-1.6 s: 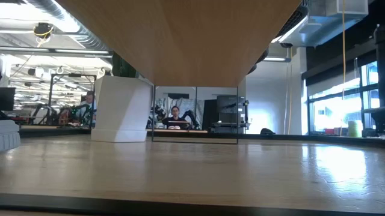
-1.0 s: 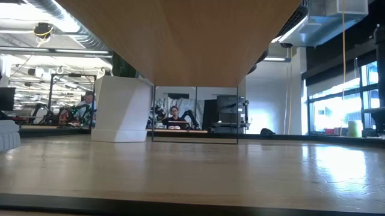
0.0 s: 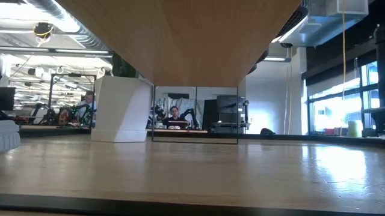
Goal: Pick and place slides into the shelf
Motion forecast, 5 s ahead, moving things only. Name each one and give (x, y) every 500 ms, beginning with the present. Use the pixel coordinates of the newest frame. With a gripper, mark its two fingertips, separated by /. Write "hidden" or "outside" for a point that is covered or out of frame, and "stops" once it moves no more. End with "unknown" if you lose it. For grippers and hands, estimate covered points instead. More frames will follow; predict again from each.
white slide sandal: hidden hidden (372, 87) (359, 115) (327, 128) (306, 130) (273, 142) (234, 151) (217, 150) (215, 151) (212, 155)
robot's right gripper: outside outside outside outside (367, 90)/(369, 95) (349, 95)/(351, 100) (347, 110)/(351, 115) (319, 139)/(323, 144) (304, 131)/(310, 140) (304, 133)/(310, 142) (307, 134)/(312, 144)

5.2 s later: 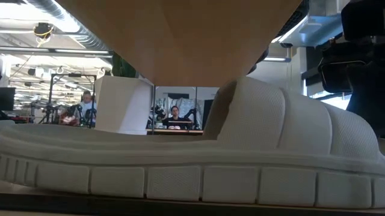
white slide sandal: (211, 156) (208, 157) (205, 157) (203, 157) (199, 157) (195, 157) (194, 157) (196, 157) (199, 158) stops
robot's right gripper: (307, 134)/(312, 144) (306, 130)/(310, 140) (303, 127)/(307, 137) (300, 121)/(309, 140) (292, 105)/(307, 139) (280, 109)/(297, 142) (282, 107)/(300, 141) (287, 119)/(305, 149) (311, 114)/(327, 136) (353, 104)/(365, 108) (286, 59)/(297, 63)

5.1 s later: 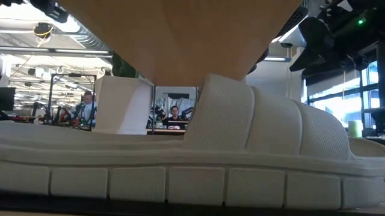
white slide sandal: (7, 136) (7, 136) (7, 136) (7, 136) (7, 136) (7, 136) (5, 128) hidden hidden hidden hidden
robot's right gripper: (285, 60)/(297, 64) (282, 67)/(294, 70) (283, 69)/(295, 72) stops

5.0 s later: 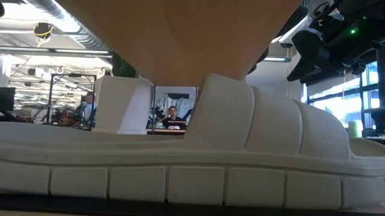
robot's right gripper: (282, 70)/(295, 72) (282, 70)/(295, 72) (282, 70)/(295, 72) (283, 70)/(295, 72) (297, 72)/(309, 75) outside/(301, 1) outside outside outside outside outside

